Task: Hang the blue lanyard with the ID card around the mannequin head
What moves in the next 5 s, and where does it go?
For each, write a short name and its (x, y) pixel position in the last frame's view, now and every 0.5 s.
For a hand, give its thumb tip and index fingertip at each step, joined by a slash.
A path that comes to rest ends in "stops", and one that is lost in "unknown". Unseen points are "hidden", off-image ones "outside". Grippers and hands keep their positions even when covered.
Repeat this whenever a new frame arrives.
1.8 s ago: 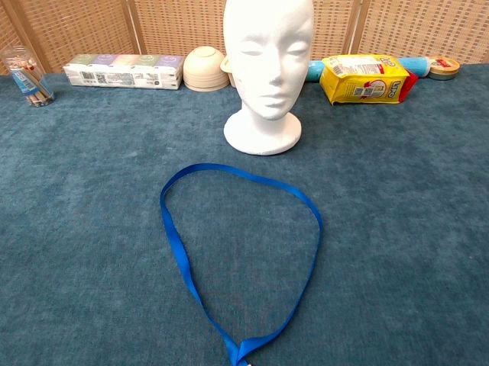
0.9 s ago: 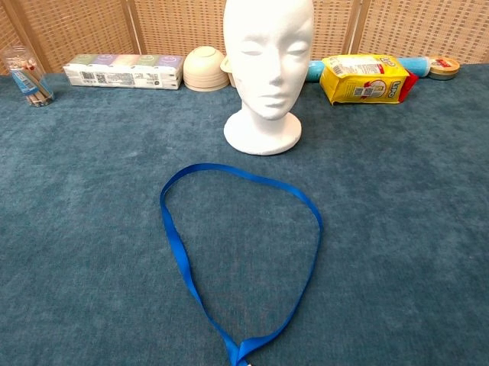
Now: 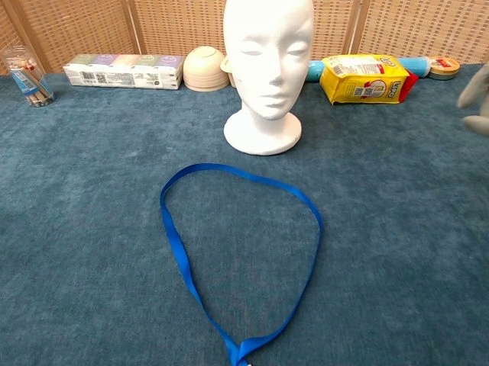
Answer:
right robot hand: (465, 120)/(460, 105) (407, 135)/(415, 118) (333, 169)/(344, 151) (298, 187)/(312, 170) (295, 195)/(309, 180) (291, 200)/(306, 186) (298, 200)/(314, 189) (303, 193)/(319, 189) (303, 191)/(320, 190) (307, 190)/(323, 191) (310, 186)/(326, 189)

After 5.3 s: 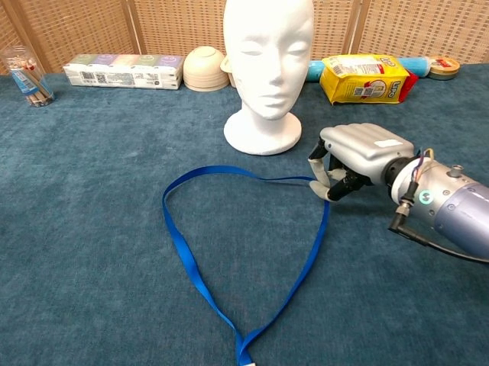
left robot hand: outside outside (86, 156)/(68, 130) (147, 172)/(129, 152) (175, 184)/(155, 166) (189, 194)/(170, 177) (195, 199)/(175, 182) (193, 192)/(172, 183) (187, 187)/(169, 183) (183, 185)/(166, 181) (181, 183)/(162, 180)
right robot hand: (311, 184)/(326, 187) (307, 186)/(323, 190) (305, 190)/(321, 194) (310, 195)/(325, 199) (313, 198)/(329, 202) (317, 199)/(332, 203) (320, 199)/(335, 203) (320, 199)/(335, 203) (322, 198)/(336, 202) stops

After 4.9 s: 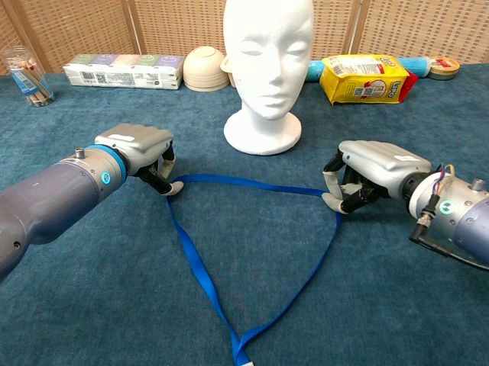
blue lanyard with ID card: (248, 273) (245, 271) (241, 266) (235, 256) (232, 240) (229, 200) (231, 140) (238, 94) (247, 69) (253, 59) (260, 55)
left robot hand: (182, 184)/(163, 180) (178, 182)/(159, 178) (173, 177)/(154, 172) (167, 160)/(149, 155) (157, 129)/(136, 125) (135, 68)/(108, 63) (119, 15)/(87, 8) outside outside outside outside
right robot hand: (323, 195)/(337, 199) (322, 192)/(336, 196) (322, 184)/(336, 188) (325, 176)/(338, 180) (326, 147)/(341, 152) (329, 83)/(347, 88) (335, 24)/(355, 27) outside outside outside outside

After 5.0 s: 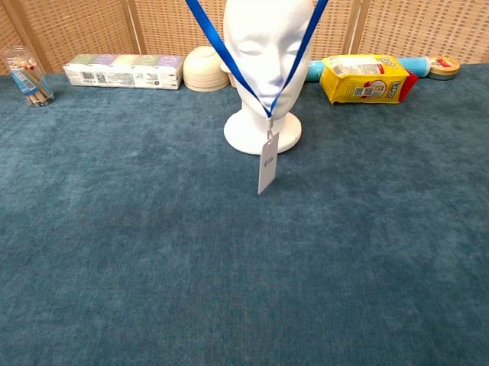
blue lanyard with ID card: (260, 55) (260, 56) (256, 60) (249, 74) (233, 101) (219, 126) (221, 146) stops
left robot hand: outside outside outside outside outside outside (170, 3)/(157, 0) (96, 13)/(76, 0) (7, 48)/(0, 19) outside outside

